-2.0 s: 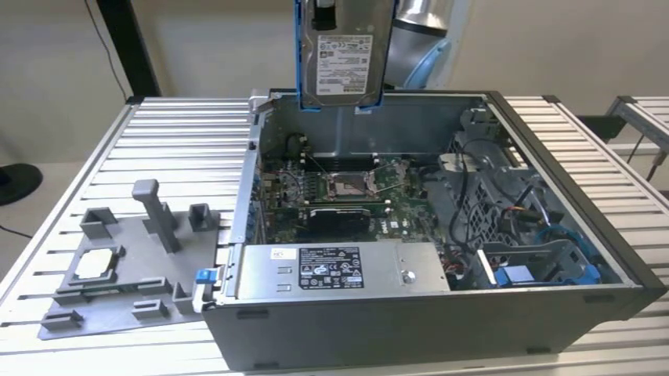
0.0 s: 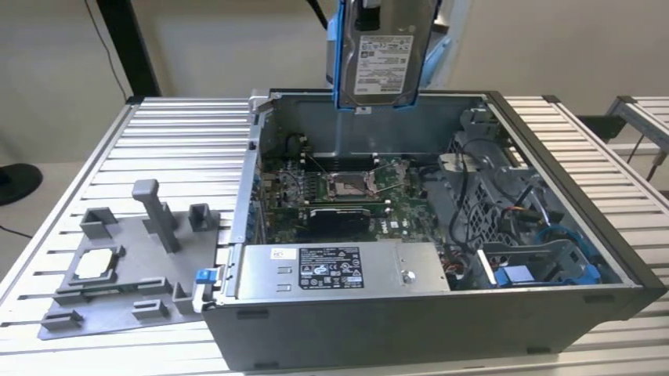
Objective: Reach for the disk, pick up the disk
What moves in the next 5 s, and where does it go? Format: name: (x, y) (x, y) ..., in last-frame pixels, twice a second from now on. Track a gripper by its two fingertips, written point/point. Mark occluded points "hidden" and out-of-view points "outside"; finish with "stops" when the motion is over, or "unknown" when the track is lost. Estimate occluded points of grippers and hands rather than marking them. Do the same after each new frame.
hard disk in blue caddy: (384, 46) (393, 46) (403, 45) (412, 45) (422, 45) (430, 45) (439, 45) (445, 45) (453, 45) (460, 45) (463, 45)
gripper: (380, 39)/(380, 39) (389, 39)/(389, 39) (398, 40)/(398, 40) (407, 41)/(407, 41) (417, 41)/(417, 41) (425, 42)/(425, 42) (433, 42)/(433, 42) (440, 43)/(440, 43) (446, 43)/(446, 43) (454, 43)/(454, 43) (456, 43)/(456, 43)

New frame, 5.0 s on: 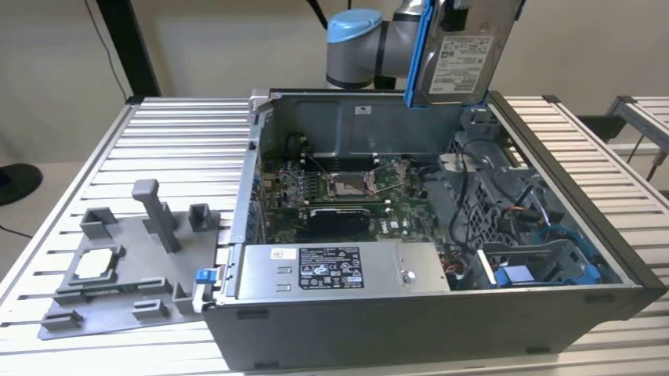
hard disk in blue caddy: (463, 45) (464, 45) (465, 45) (467, 45) (470, 47) (473, 48) (475, 50) (478, 52) (482, 56) (487, 60) (491, 64)
gripper: (456, 43)/(456, 43) (457, 43)/(457, 43) (458, 43)/(458, 43) (460, 44)/(460, 44) (462, 44)/(462, 44) (465, 45)/(465, 45) (467, 46)/(467, 46) (471, 49)/(471, 49) (474, 53)/(474, 53) (478, 57)/(478, 57) (482, 61)/(482, 61)

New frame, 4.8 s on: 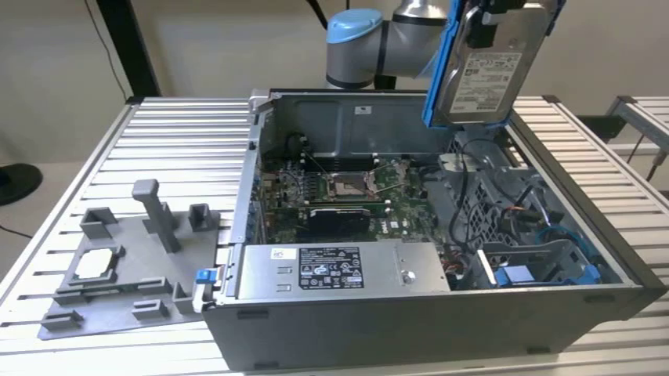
hard disk in blue caddy: (489, 63) (494, 67) (500, 71) (505, 75) (510, 79) (516, 84) (522, 88) (527, 92) (533, 96) (538, 99) (544, 103)
gripper: (481, 60)/(481, 60) (485, 64)/(485, 64) (490, 68)/(490, 68) (495, 72)/(495, 72) (500, 77)/(500, 77) (506, 82)/(506, 82) (511, 86)/(511, 86) (516, 90)/(516, 90) (521, 94)/(521, 94) (526, 97)/(526, 97) (530, 100)/(530, 100)

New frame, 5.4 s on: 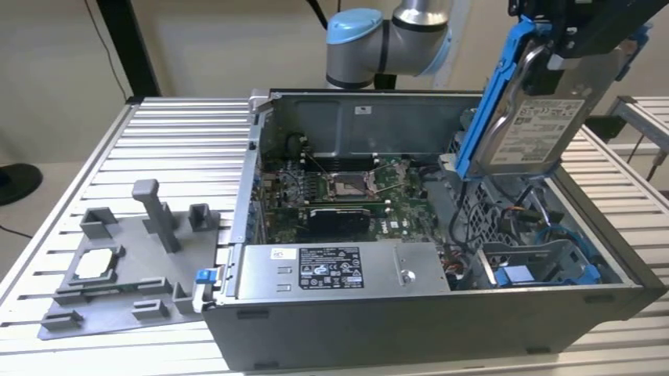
hard disk in blue caddy: (549, 106) (555, 109) (562, 112) (568, 115) (580, 118) (594, 120) (606, 123) (616, 127) (623, 131) (626, 133) (630, 135)
gripper: (534, 103)/(534, 103) (541, 107)/(541, 107) (548, 111)/(548, 111) (556, 114)/(556, 114) (567, 116)/(567, 116) (580, 117)/(580, 117) (591, 121)/(591, 121) (599, 125)/(599, 125) (605, 129)/(605, 129) (610, 132)/(610, 132) (611, 132)/(611, 132)

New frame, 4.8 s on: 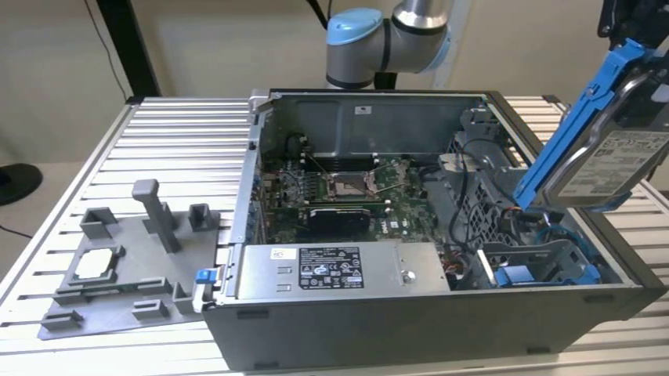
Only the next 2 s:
hard disk in blue caddy: (628, 134) (632, 136) (636, 139) (639, 141) (643, 144)
gripper: (611, 132)/(611, 132) (612, 133)/(612, 133) (615, 134)/(615, 134) (621, 139)/(621, 139) (626, 142)/(626, 142)

